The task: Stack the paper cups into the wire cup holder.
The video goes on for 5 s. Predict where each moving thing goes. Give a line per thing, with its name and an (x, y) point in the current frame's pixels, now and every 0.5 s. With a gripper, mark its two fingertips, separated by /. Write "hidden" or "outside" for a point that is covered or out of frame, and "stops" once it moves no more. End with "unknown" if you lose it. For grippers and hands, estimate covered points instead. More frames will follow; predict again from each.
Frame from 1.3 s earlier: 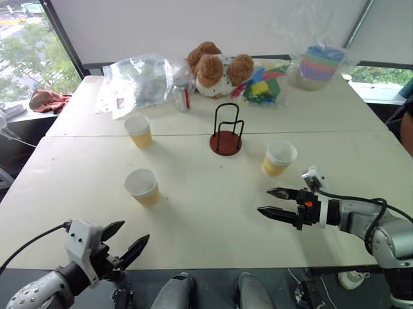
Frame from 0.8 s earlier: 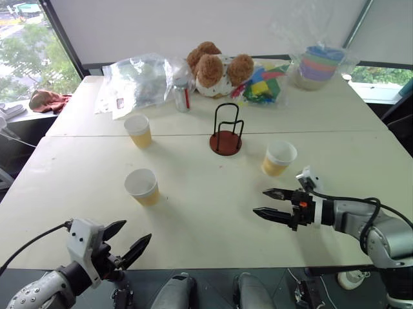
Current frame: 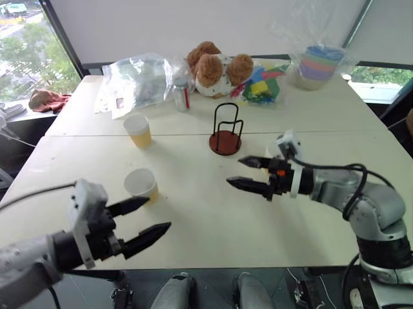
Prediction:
wire cup holder with wooden base: (226, 133) (220, 132) (213, 131) (205, 134) (211, 161) (217, 187) stops
yellow and white paper cup: (279, 158) (275, 157) (271, 156) (268, 154) (270, 155) (271, 156) (269, 155) (268, 154) (260, 151) (236, 143) (222, 153)
yellow and white paper cup: (143, 187) (138, 189) (134, 191) (131, 192) stops
yellow and white paper cup: (138, 131) (133, 132) (129, 133) (125, 134) (127, 133) (128, 133) (126, 133) stops
left gripper: (150, 198)/(172, 223) (124, 183)/(147, 205) (99, 168)/(121, 188) (83, 159)/(106, 177) (108, 161)/(127, 184) (132, 164)/(148, 192) (139, 159)/(152, 187) (145, 163)/(156, 192) (144, 166)/(155, 196) (145, 164)/(155, 195) (137, 163)/(147, 195)
right gripper: (237, 160)/(226, 180) (222, 150)/(216, 164) (208, 140)/(206, 148) (196, 138)/(195, 142) (205, 161)/(207, 179) (215, 183)/(220, 215) (261, 156)/(261, 185) (269, 146)/(270, 167) (259, 154)/(260, 164) (240, 144)/(239, 156) (230, 133)/(232, 150)

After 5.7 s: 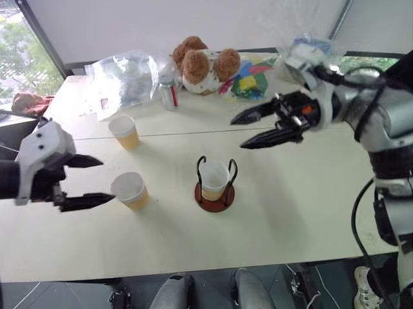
yellow and white paper cup: (131, 191) (131, 191) (130, 192) (135, 155) (192, 134) (214, 149) (216, 174) (212, 174) (216, 175) stops
left gripper: (104, 164)/(116, 196) (110, 189)/(112, 224) (125, 199)/(127, 210) (132, 160)/(134, 165) (184, 132)/(186, 141) (205, 145)/(206, 155) (224, 142)/(199, 173) (139, 92)/(143, 122) (120, 110)/(126, 137) (123, 123)/(128, 141) (128, 134)/(130, 138)
right gripper: (229, 123)/(239, 146) (226, 153)/(230, 174) (227, 150)/(229, 172) (236, 147)/(236, 168) (270, 152)/(264, 171) (277, 154)/(269, 173) (276, 152)/(266, 171) (264, 119)/(258, 145) (254, 127)/(248, 151) stops

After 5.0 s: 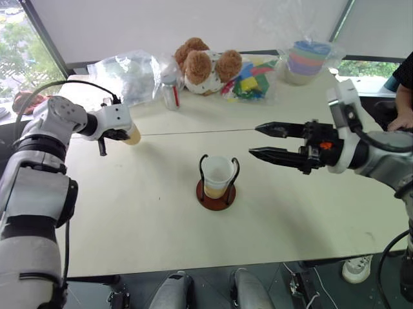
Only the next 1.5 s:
yellow and white paper cup: (126, 128) (159, 143) (193, 158) (219, 171)
left gripper: (128, 134)/(130, 138) (159, 141)/(154, 150) (190, 148)/(178, 162) (217, 149)/(195, 173)
right gripper: (254, 128)/(248, 151) (258, 134)/(252, 156) (262, 140)/(255, 162) (265, 144)/(257, 166)

